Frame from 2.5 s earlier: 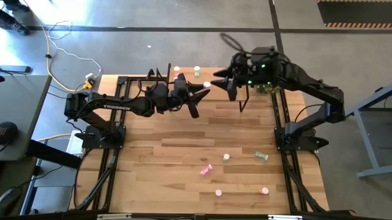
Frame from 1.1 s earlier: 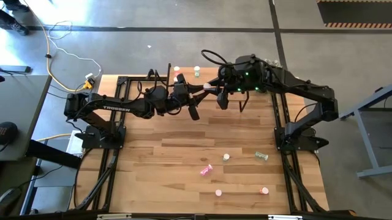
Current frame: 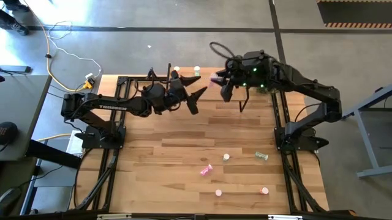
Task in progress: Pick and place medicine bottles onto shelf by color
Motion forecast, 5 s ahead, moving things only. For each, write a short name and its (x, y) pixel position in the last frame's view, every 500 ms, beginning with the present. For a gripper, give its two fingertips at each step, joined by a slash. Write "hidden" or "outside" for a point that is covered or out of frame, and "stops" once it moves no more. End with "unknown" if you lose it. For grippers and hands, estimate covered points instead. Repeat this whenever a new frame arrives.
pink medicine bottle: (213, 80) (230, 56) (225, 62) (221, 68) (218, 72) (217, 75) (217, 75) (217, 75) hidden hidden (217, 75)
robot's left gripper: (202, 78)/(207, 87) (191, 70)/(198, 79) (175, 61)/(182, 70) (174, 59)/(181, 69) (173, 58)/(180, 67) (173, 58)/(180, 67) (173, 58)/(180, 67) (173, 58)/(180, 67) (173, 58)/(180, 67) (174, 72)/(179, 82) (174, 86)/(177, 96)
robot's right gripper: (212, 79)/(214, 75) (234, 49)/(237, 46) (224, 59)/(227, 58) (217, 71)/(221, 69) (216, 71)/(219, 69) (215, 75)/(218, 72) (214, 75)/(217, 73) (214, 76)/(218, 72) (214, 71)/(220, 66) (212, 86)/(218, 81) (221, 117)/(226, 110)

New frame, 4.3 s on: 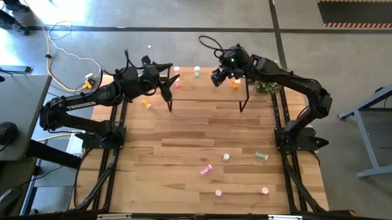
green medicine bottle: (226, 158) (226, 158) (226, 158) (226, 158) (226, 158) (226, 158) (226, 158) (226, 157) (213, 146) (203, 104) hidden
robot's left gripper: (173, 65)/(180, 74) (173, 82)/(177, 91) (174, 88)/(178, 97) (175, 91)/(178, 100) (176, 96)/(179, 105) (176, 95)/(179, 105) (176, 95)/(179, 105) (175, 94)/(179, 104) (173, 87)/(177, 96) (168, 77)/(173, 84) (169, 78)/(173, 85)
robot's right gripper: (213, 72)/(219, 67) (215, 106)/(221, 100) (235, 130)/(241, 123) (242, 146)/(246, 141) (233, 160)/(235, 152) (226, 162)/(229, 154) (224, 158)/(227, 150) (224, 156)/(226, 153) (212, 150)/(213, 146) (198, 105)/(200, 101) (195, 72)/(197, 69)

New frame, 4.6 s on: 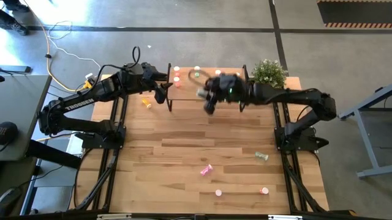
green medicine bottle: (201, 94) hidden hidden hidden hidden hidden (197, 85) hidden (197, 85) stops
robot's left gripper: (167, 76)/(173, 84) (169, 77)/(173, 85) (168, 77)/(173, 84) (168, 77)/(173, 84) (168, 77)/(173, 84) (168, 77)/(173, 84) (168, 77)/(173, 84) (171, 81)/(175, 89) (177, 101)/(180, 109) (188, 123)/(190, 133) (197, 147)/(199, 157)
robot's right gripper: (198, 95)/(200, 91) (195, 76)/(197, 72) (193, 83)/(195, 79) (194, 83)/(197, 81) (194, 84)/(197, 82) (194, 85)/(198, 82) (193, 84)/(199, 80) (199, 74)/(205, 70) (208, 87)/(214, 82) (219, 90)/(224, 85) (221, 88)/(227, 84)

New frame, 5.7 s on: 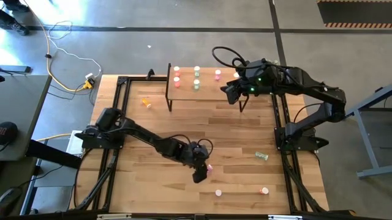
pink medicine bottle: (206, 170) (206, 170) (206, 169) (206, 168) (208, 164) (215, 151) (215, 118) (208, 88) (206, 81) stops
robot's left gripper: (205, 161)/(207, 170) (207, 161)/(210, 169) (206, 162)/(209, 170) (206, 161)/(207, 167) (207, 162)/(207, 166) (217, 152)/(218, 155) (221, 115)/(221, 119) (211, 87)/(211, 91) (210, 80)/(210, 85) (210, 81)/(210, 86) (211, 83)/(210, 88)
robot's right gripper: (221, 88)/(227, 84) (222, 86)/(228, 82) (222, 86)/(227, 82) (222, 86)/(227, 82) (221, 86)/(227, 82) (228, 78)/(233, 73) (237, 74)/(240, 68) (227, 74)/(230, 68) (214, 72)/(216, 65) (216, 82)/(215, 73) (208, 86)/(208, 77)

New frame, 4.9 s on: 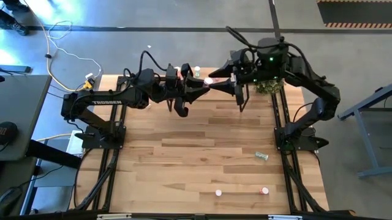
pink medicine bottle: (207, 83) (207, 83) (207, 83) (215, 77) (228, 66) (232, 70) (229, 80) (220, 88) stops
robot's left gripper: (211, 83)/(210, 88) (211, 84)/(211, 89) (211, 84)/(211, 90) (212, 82)/(212, 93) (202, 71)/(204, 82) (191, 69)/(194, 81) stops
robot's right gripper: (210, 86)/(210, 77) (204, 86)/(204, 80) (204, 85)/(204, 81) (203, 83)/(204, 80) (219, 69)/(220, 65) (235, 66)/(238, 62) (226, 79)/(228, 76) (216, 88)/(218, 85) stops

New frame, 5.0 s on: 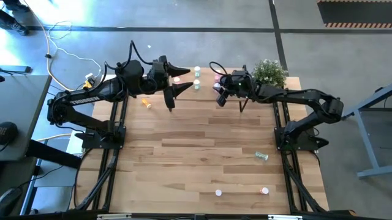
robot's left gripper: (191, 71)/(193, 82) (191, 71)/(193, 82) (191, 71)/(193, 82) (177, 71)/(182, 82) (149, 91)/(154, 100) (135, 94)/(145, 98) (134, 94)/(144, 92) (138, 102)/(147, 99) (138, 101)/(147, 98) (142, 105)/(151, 102) (145, 106)/(153, 102)
robot's right gripper: (213, 87)/(215, 84) (213, 87)/(216, 82) (213, 84)/(217, 78) (213, 76)/(218, 70) (222, 55)/(228, 48) (228, 58)/(233, 51) (228, 60)/(234, 53) stops

